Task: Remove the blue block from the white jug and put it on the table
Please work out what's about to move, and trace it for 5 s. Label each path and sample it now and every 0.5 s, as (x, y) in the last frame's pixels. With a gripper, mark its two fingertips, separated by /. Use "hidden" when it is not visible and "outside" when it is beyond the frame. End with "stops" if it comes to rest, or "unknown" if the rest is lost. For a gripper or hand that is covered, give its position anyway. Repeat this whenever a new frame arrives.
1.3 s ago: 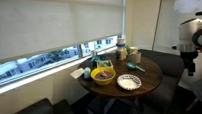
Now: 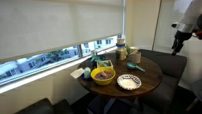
gripper: (173, 49)/(173, 55) (169, 44)/(168, 50) (164, 41)/(161, 46) (154, 41)/(149, 43) (152, 41)/(147, 43) (148, 43)/(143, 44) (144, 46)/(139, 48) (138, 48)/(135, 49) (139, 51)/(136, 51) (140, 53)/(137, 53) (138, 53)/(136, 53)

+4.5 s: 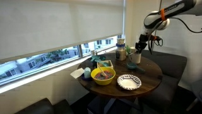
blue block: hidden hidden hidden hidden hidden (134, 42) (128, 49) (128, 53) (128, 58) (124, 61) (122, 63)
gripper: (140, 53)/(137, 53) (138, 53)/(136, 53) (137, 54)/(134, 54) (138, 56)/(136, 56) (139, 51)/(136, 51) (136, 40)/(134, 40) (129, 49)/(128, 48) (128, 51)/(127, 50) (130, 57)/(128, 57) (123, 58)/(121, 59) (122, 62)/(120, 62)

